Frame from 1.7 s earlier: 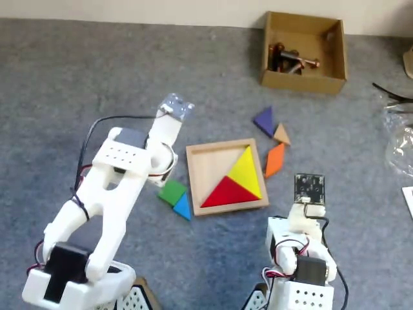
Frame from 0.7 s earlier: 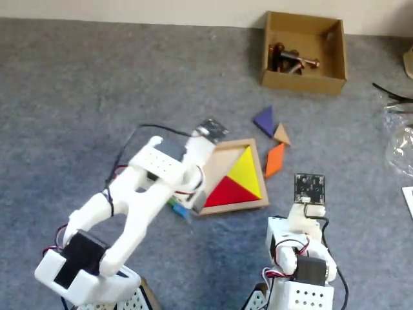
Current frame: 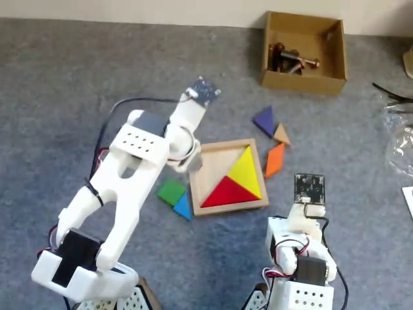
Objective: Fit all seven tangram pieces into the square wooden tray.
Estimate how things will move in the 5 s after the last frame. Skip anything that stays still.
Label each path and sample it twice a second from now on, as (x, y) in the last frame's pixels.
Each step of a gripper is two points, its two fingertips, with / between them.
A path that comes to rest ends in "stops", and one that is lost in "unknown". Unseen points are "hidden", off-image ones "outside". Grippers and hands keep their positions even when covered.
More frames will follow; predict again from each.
left gripper: (188, 170)/(194, 171) (219, 166)/(225, 168) (250, 162)/(256, 165) (258, 162)/(267, 165) (262, 156)/(280, 156) (264, 154)/(291, 154) (266, 158)/(290, 161) (267, 159)/(285, 166) (269, 158)/(282, 167) stops

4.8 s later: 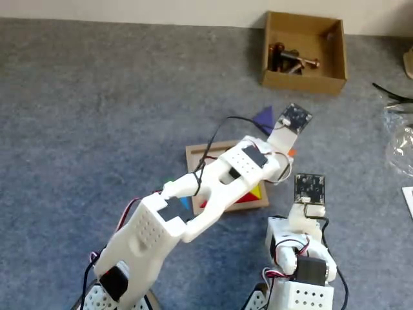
orange parallelogram piece: (279, 161) hidden hidden hidden hidden hidden hidden (207, 148) (209, 154) (222, 158) (226, 156)
left gripper: (271, 158)/(282, 167) (265, 158)/(276, 168) (260, 158)/(270, 169) (254, 158)/(263, 170) (219, 153)/(227, 165) (201, 152)/(210, 163) (201, 149)/(211, 159) (200, 145)/(211, 155) (202, 150)/(214, 160) (214, 154)/(226, 163) (219, 152)/(230, 161)

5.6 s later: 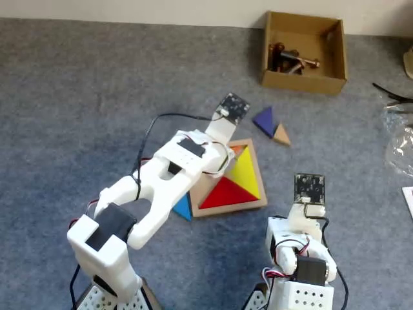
left gripper: (217, 154)/(230, 165) (216, 152)/(235, 163) (207, 154)/(224, 167) (201, 175)/(206, 178) (209, 187)/(214, 189) (213, 195)/(218, 197) (212, 197)/(217, 200) (211, 197)/(216, 199) (210, 189)/(215, 191) (208, 183)/(213, 185) (209, 183)/(214, 186)

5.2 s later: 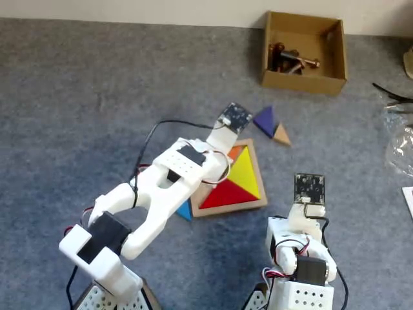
orange parallelogram piece: (225, 159) (220, 161) (216, 163) (216, 163) hidden hidden hidden hidden hidden (215, 172) (213, 173)
left gripper: (209, 183)/(214, 186) (209, 193)/(215, 196) (209, 198)/(214, 201) (211, 190)/(216, 193) (217, 171)/(222, 174) (220, 165)/(225, 168) (220, 166)/(225, 169) (217, 174)/(222, 177) (213, 183)/(218, 186) (210, 182)/(215, 185) (202, 180)/(207, 182)

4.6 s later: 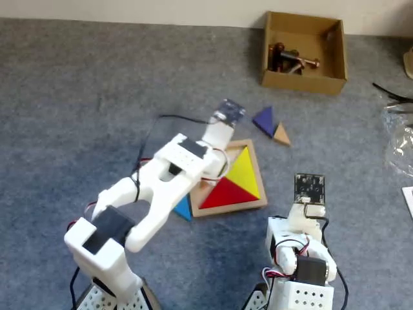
left gripper: (209, 181)/(214, 184) (200, 180)/(205, 181) (199, 176)/(205, 178) (208, 184)/(213, 187) (211, 186)/(216, 189) (212, 185)/(218, 187) (210, 179)/(215, 181) (208, 179)/(213, 181) (205, 183)/(210, 186) (206, 185)/(211, 188) (208, 187)/(214, 189)

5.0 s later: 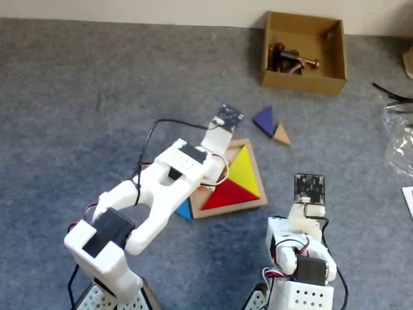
orange parallelogram piece: (212, 177) (213, 178) (213, 178) (213, 178) hidden hidden hidden hidden hidden (200, 185) (201, 189)
left gripper: (208, 187)/(214, 189) (216, 188)/(221, 190) (215, 175)/(220, 178) (215, 181)/(220, 183) (214, 190)/(219, 193) (211, 198)/(216, 200) (212, 200)/(217, 203) (210, 199)/(216, 201) (198, 187)/(203, 189) (191, 180)/(196, 182) (200, 192)/(205, 195)

